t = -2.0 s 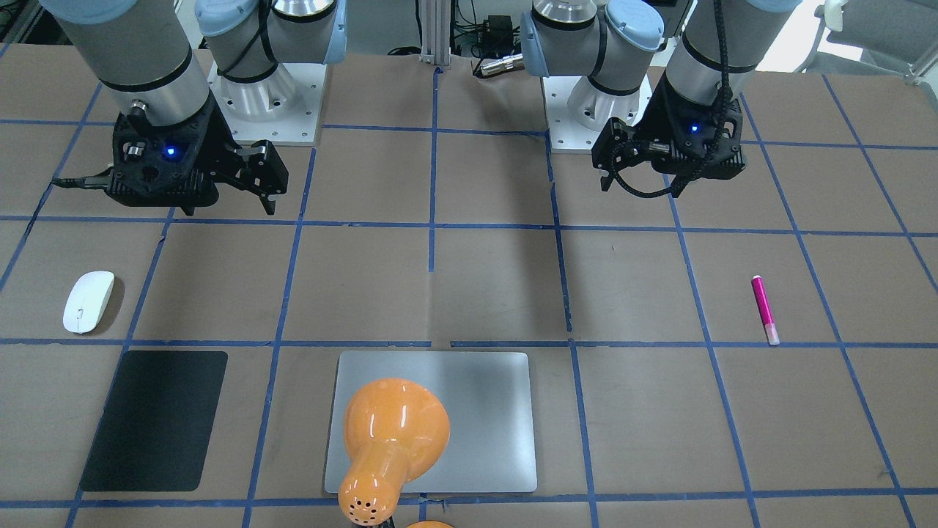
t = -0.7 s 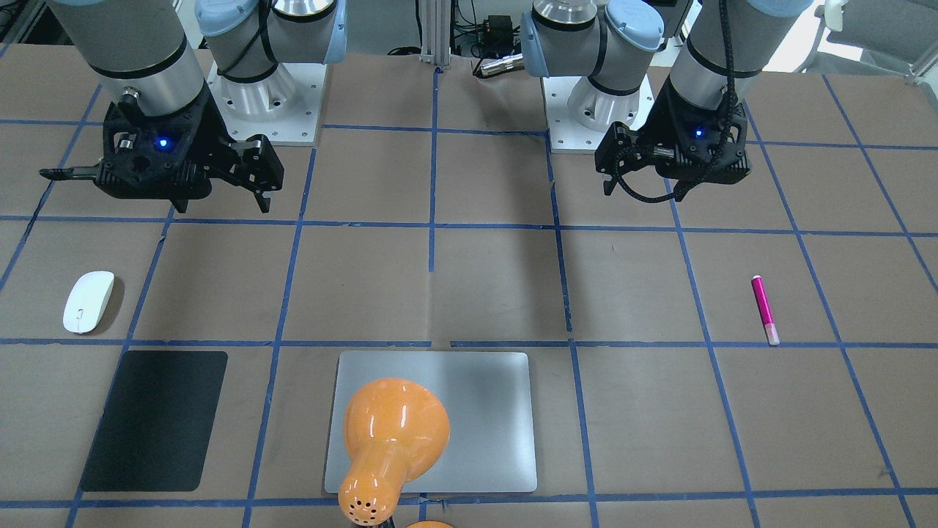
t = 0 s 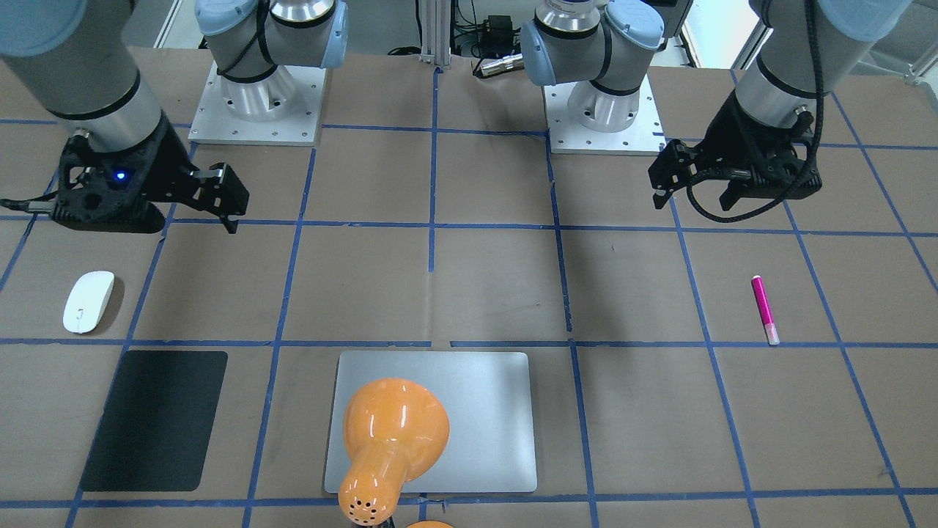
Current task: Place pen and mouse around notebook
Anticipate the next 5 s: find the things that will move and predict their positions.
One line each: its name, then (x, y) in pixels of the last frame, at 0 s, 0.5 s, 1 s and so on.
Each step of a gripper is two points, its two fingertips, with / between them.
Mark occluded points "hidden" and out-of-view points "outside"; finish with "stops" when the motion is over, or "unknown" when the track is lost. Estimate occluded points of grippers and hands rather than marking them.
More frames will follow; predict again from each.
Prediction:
white computer mouse: (88, 302) (88, 302) (88, 302) (88, 302) (84, 300) (80, 298) (90, 311) (124, 351) (159, 390) (160, 406) (161, 421)
pink marker pen: (765, 309) (765, 309) (765, 309) (765, 309) (765, 309) (765, 309) (767, 308) (773, 305) (780, 302) (748, 320) (715, 338)
robot's left gripper: (717, 207)/(656, 206) (766, 231)/(709, 231) (818, 272)/(766, 269) (818, 301)/(769, 296) (801, 311)/(754, 303) (794, 311)/(750, 304) (785, 312)/(748, 306) (773, 311)/(760, 309) (781, 304)/(772, 303) (788, 318)/(779, 319) (726, 339)/(718, 342)
robot's right gripper: (235, 227)/(162, 225) (166, 270)/(104, 268) (119, 286)/(60, 288) (106, 292)/(51, 293) (113, 297)/(60, 299) (115, 300)/(73, 302) (92, 296)/(56, 297) (110, 340)/(69, 341) (186, 388)/(149, 388) (187, 399)/(149, 399) (176, 408)/(114, 408)

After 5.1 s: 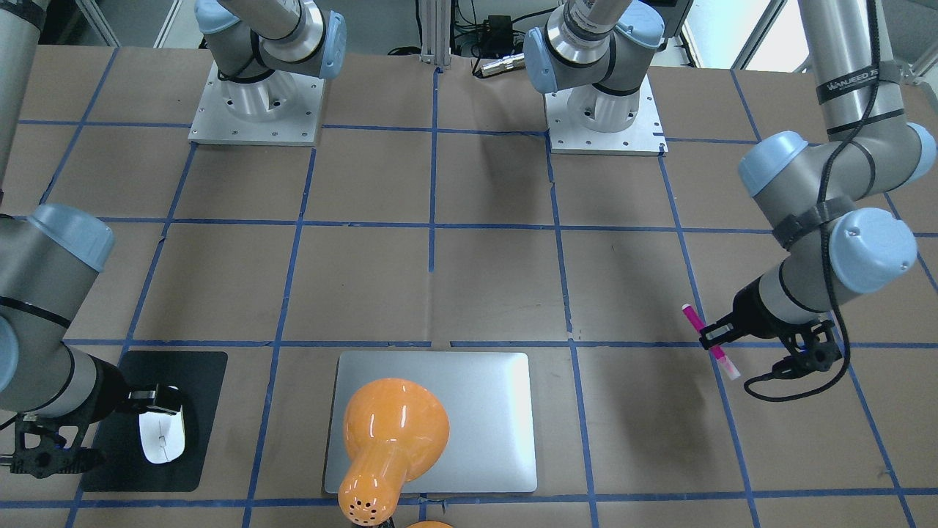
pink marker pen: (709, 342) (625, 334) (540, 325) (500, 318) (469, 311) (442, 305) (437, 304) stops
robot's left gripper: (713, 340)/(705, 343) (631, 339)/(625, 345) (542, 324)/(537, 331) (484, 308)/(481, 316) (453, 300)/(451, 309) (444, 303)/(443, 312) (440, 303)/(438, 311) (435, 301)/(433, 310) (435, 299)/(432, 309) (441, 284)/(430, 323) (505, 308)/(472, 348)
robot's right gripper: (174, 406)/(112, 406) (179, 353)/(109, 356) (223, 243)/(148, 253) (241, 211)/(167, 223) (249, 208)/(176, 217) (273, 202)/(199, 209) (274, 202)/(200, 210) (269, 203)/(195, 209) (270, 203)/(197, 205) (257, 204)/(182, 203) (261, 204)/(186, 204)

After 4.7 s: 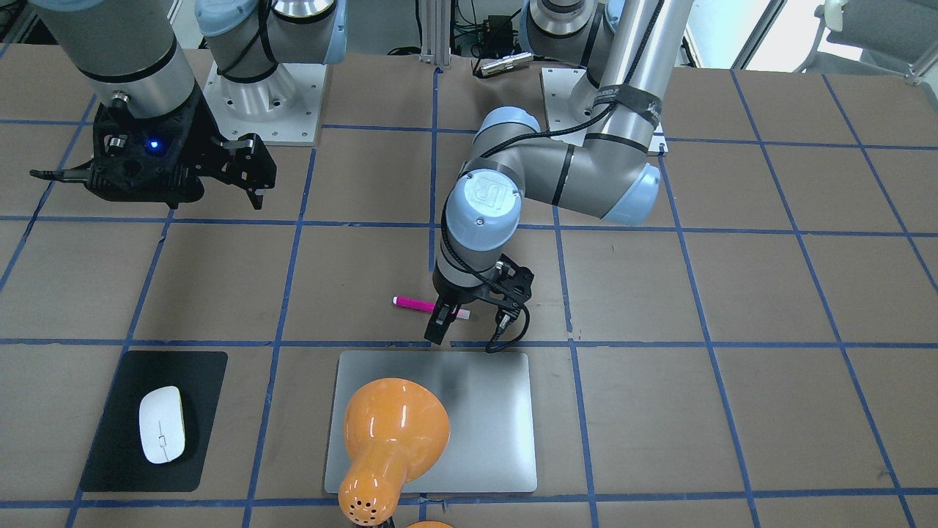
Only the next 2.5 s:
robot's left gripper: (459, 290)/(438, 333) (539, 311)/(499, 345) (632, 301)/(573, 316) (653, 256)/(589, 264) (656, 230)/(590, 230) (664, 213)/(599, 208)

